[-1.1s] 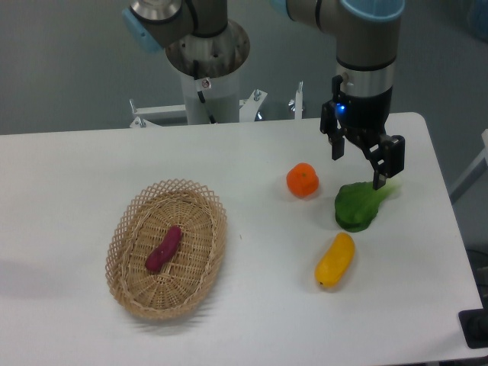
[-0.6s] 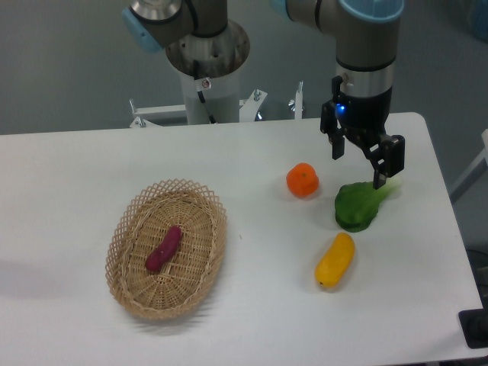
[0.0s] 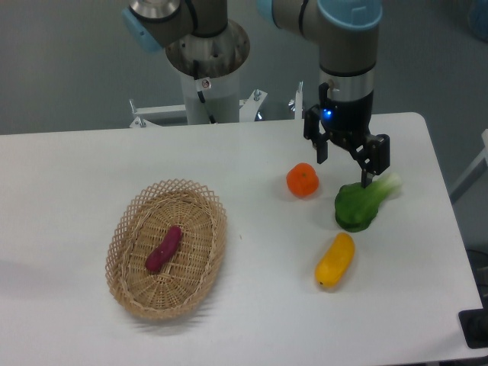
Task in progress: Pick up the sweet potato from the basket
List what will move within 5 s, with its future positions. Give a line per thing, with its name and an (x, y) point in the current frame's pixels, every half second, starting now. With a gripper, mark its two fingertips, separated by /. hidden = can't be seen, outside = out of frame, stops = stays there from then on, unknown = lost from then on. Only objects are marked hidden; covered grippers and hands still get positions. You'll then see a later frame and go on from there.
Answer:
purple sweet potato: (164, 249) (164, 249) (164, 249) (164, 249) (164, 249) (165, 250) (167, 252) (184, 253) (239, 245) (325, 217) (368, 194)
gripper: (363, 183)/(323, 161) (336, 202)/(291, 186) (273, 230)/(229, 215) (212, 258)/(177, 236) (184, 257)/(153, 233) (183, 262)/(152, 240) (174, 258)/(167, 252) (178, 258)/(171, 253) (240, 258)/(231, 252) (346, 213)/(336, 207) (382, 195)/(372, 189)

